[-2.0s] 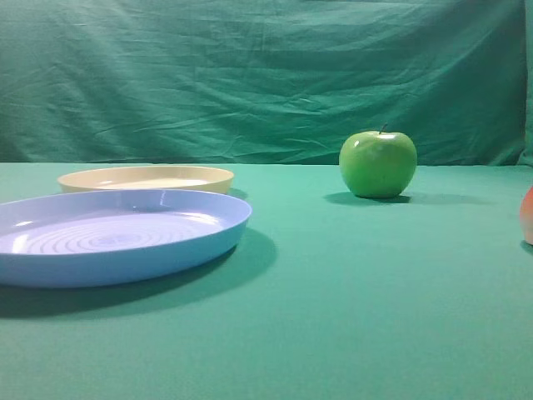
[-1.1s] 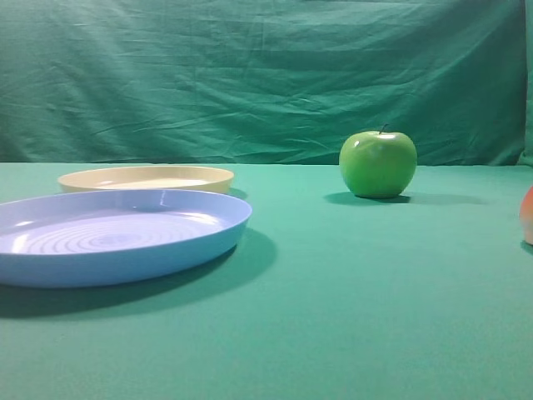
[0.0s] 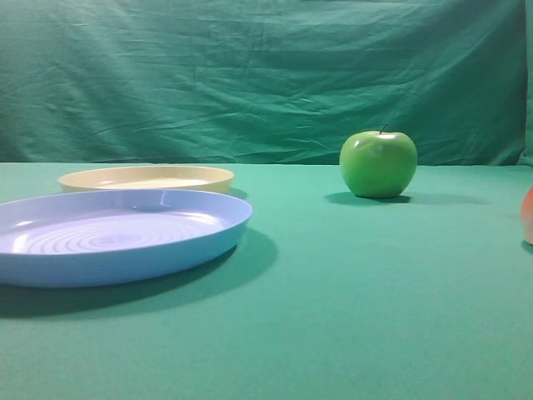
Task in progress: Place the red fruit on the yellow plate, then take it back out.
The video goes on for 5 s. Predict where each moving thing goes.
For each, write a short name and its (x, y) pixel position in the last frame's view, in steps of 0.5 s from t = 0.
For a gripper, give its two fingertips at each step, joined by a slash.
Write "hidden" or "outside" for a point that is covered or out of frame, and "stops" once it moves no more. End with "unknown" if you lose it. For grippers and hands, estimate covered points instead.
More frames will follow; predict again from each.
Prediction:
red fruit: (530, 215) (530, 215) (530, 215) (530, 215) (530, 215) (524, 184) (499, 113) (329, 42) (184, 121) (147, 159) (142, 168)
black robot gripper: outside outside outside outside outside (505, 196)/(531, 185) (464, 129)/(519, 110) (296, 52)/(352, 30) (154, 128)/(202, 105) (119, 163)/(165, 144) (108, 175)/(179, 161)

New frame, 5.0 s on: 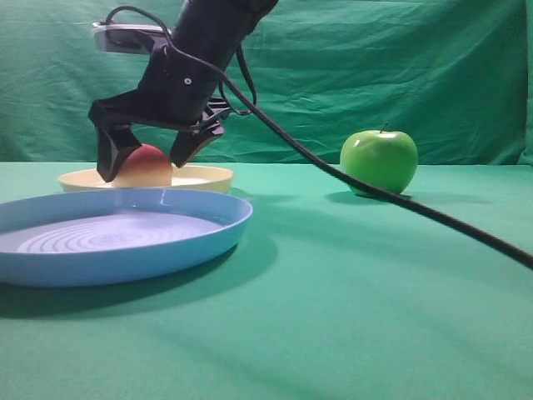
black robot gripper: (107, 179)/(177, 165) (115, 143)/(187, 133) outside outside outside outside outside outside outside outside outside

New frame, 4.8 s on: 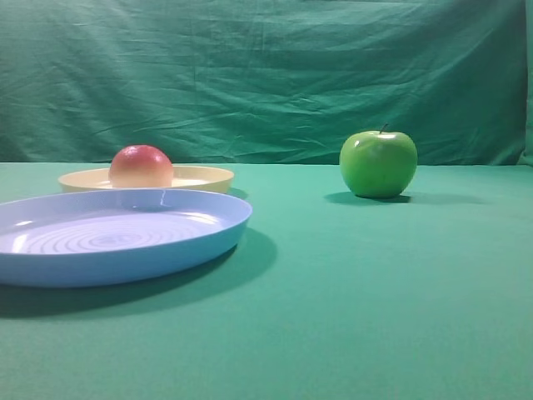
red fruit: (142, 168) (142, 168) (142, 168) (142, 168) (142, 168) (142, 168) (142, 168) (142, 168) (145, 168) (153, 144) hidden
black robot gripper: outside outside outside outside (341, 33)/(356, 38) (261, 63)/(272, 70) (164, 80)/(190, 83) (114, 124)/(173, 121) (114, 160)/(172, 148) (132, 143)/(178, 128) outside

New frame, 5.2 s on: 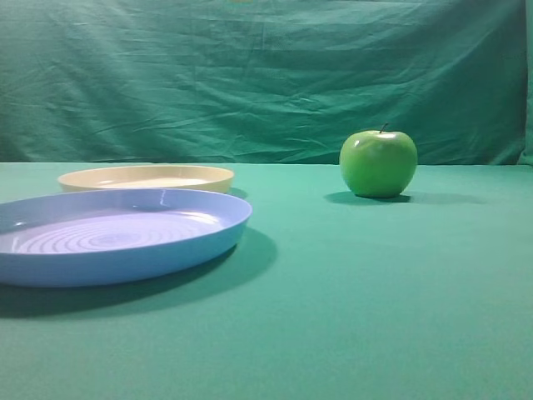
black robot gripper: outside outside outside outside (471, 200)/(531, 188) (482, 64)/(501, 63) outside outside outside outside outside

